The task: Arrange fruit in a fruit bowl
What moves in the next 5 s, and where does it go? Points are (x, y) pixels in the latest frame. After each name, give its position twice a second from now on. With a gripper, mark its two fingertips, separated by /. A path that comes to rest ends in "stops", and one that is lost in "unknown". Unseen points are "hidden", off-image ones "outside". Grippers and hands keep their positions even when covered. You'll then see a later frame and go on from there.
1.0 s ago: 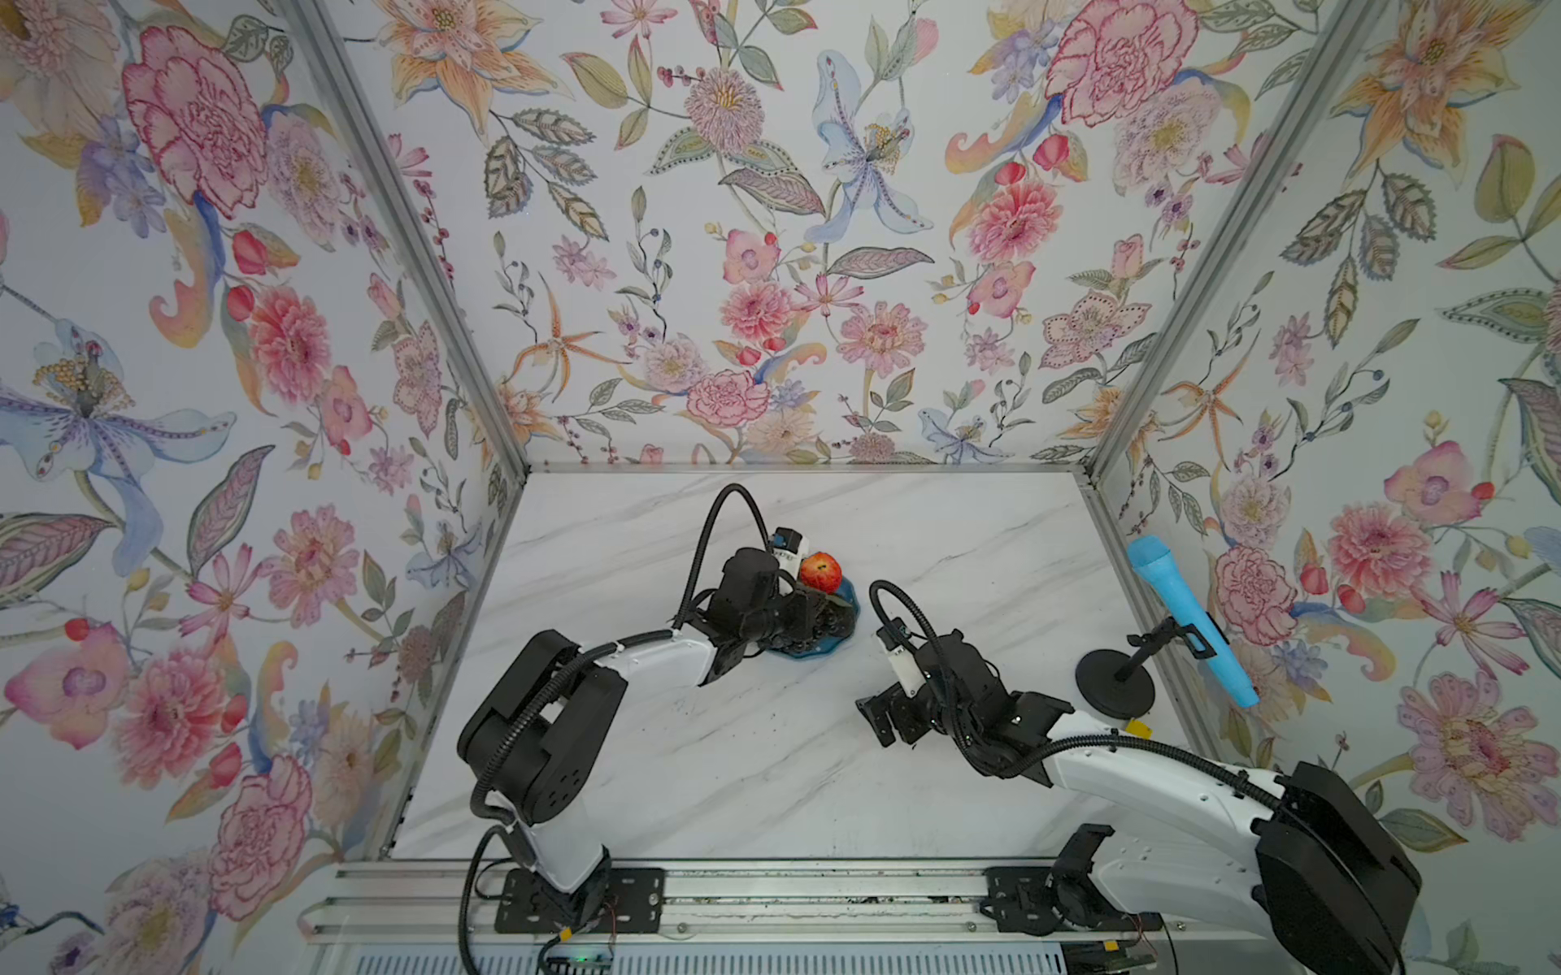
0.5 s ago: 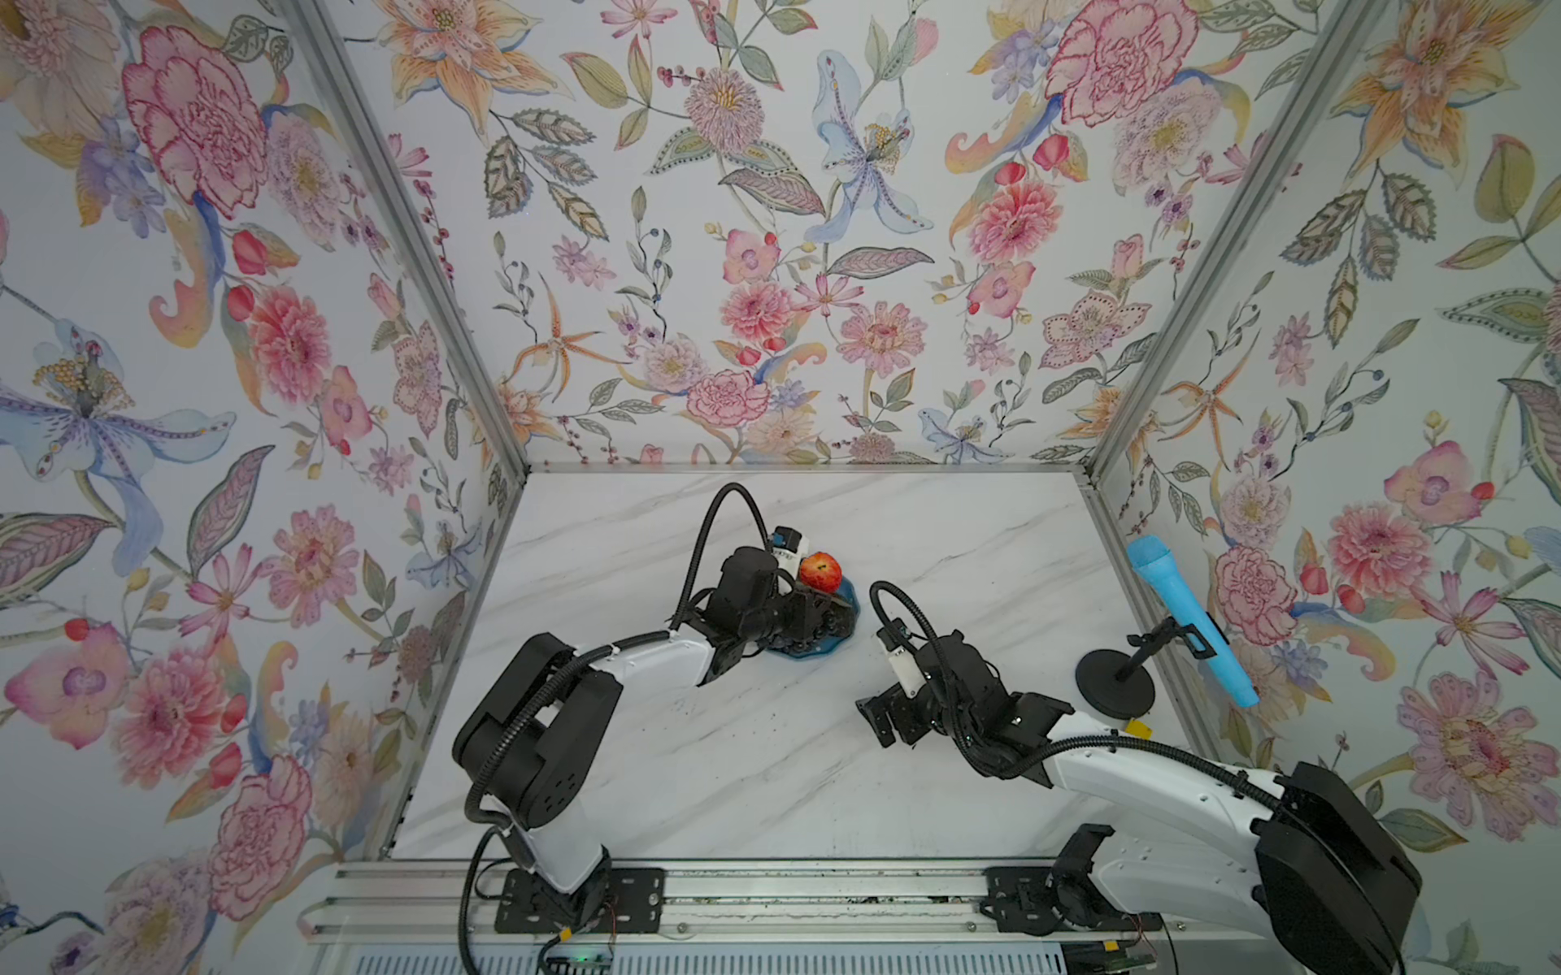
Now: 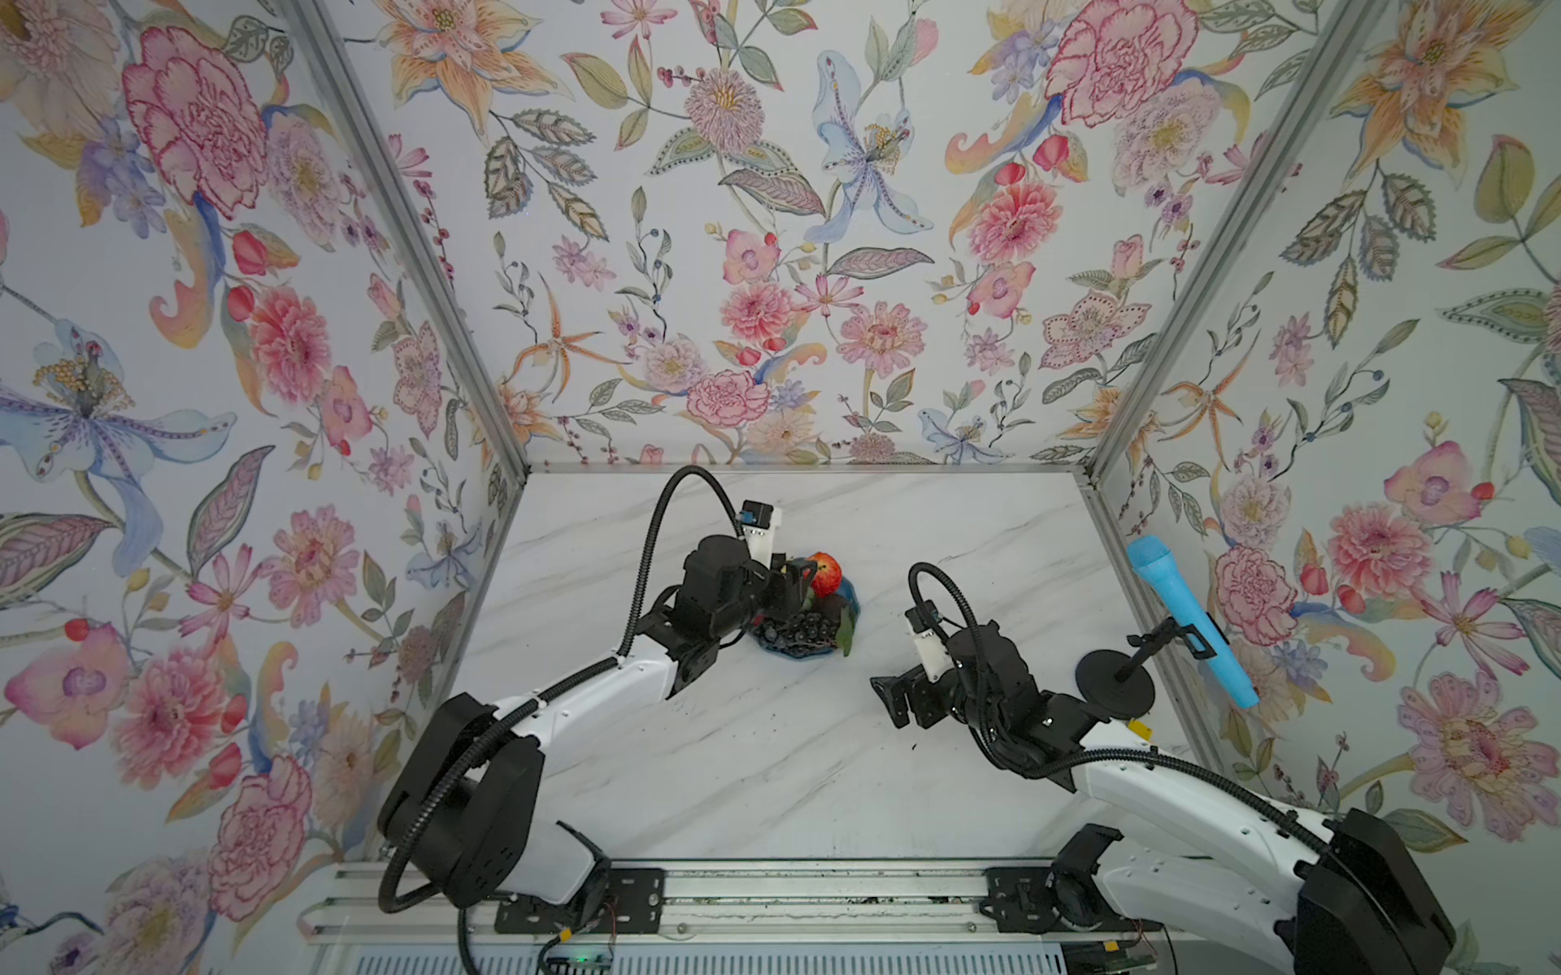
robot's left gripper: (785, 558)/(814, 565) (689, 549)/(738, 549) (592, 580)/(659, 564) (561, 615)/(631, 602) (553, 624)/(619, 617) (539, 628)/(606, 615) (546, 624)/(610, 614) (549, 609)/(613, 599) stops
robot's right gripper: (873, 682)/(924, 652) (895, 656)/(949, 636) (954, 605)/(1014, 604) (986, 597)/(1052, 601) (1001, 607)/(1072, 608) (1010, 617)/(1082, 620) (1003, 620)/(1070, 623) (1005, 611)/(1070, 613) (999, 595)/(1061, 598) stops

